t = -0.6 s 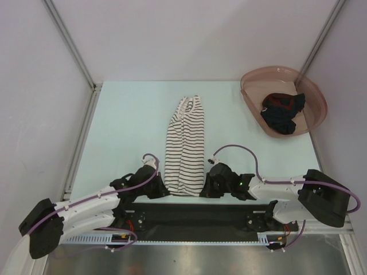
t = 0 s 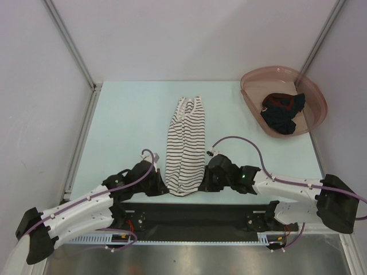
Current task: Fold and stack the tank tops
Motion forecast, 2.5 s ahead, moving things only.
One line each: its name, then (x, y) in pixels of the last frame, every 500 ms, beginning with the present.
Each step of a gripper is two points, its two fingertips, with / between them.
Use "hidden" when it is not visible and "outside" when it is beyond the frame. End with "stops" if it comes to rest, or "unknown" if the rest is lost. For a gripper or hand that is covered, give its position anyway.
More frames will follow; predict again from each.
black-and-white striped tank top: (186, 148) (187, 143) (187, 137) (187, 132) stops
robot's left gripper: (168, 191)/(168, 191) (168, 173)/(168, 173) (168, 152)/(168, 152) (170, 141)/(170, 141) (171, 136)/(171, 136) (161, 140)/(177, 136)
robot's right gripper: (199, 189)/(199, 189) (201, 167)/(201, 167) (202, 148)/(202, 148) (203, 142)/(203, 142) (203, 135)/(203, 135) (201, 136)/(213, 139)

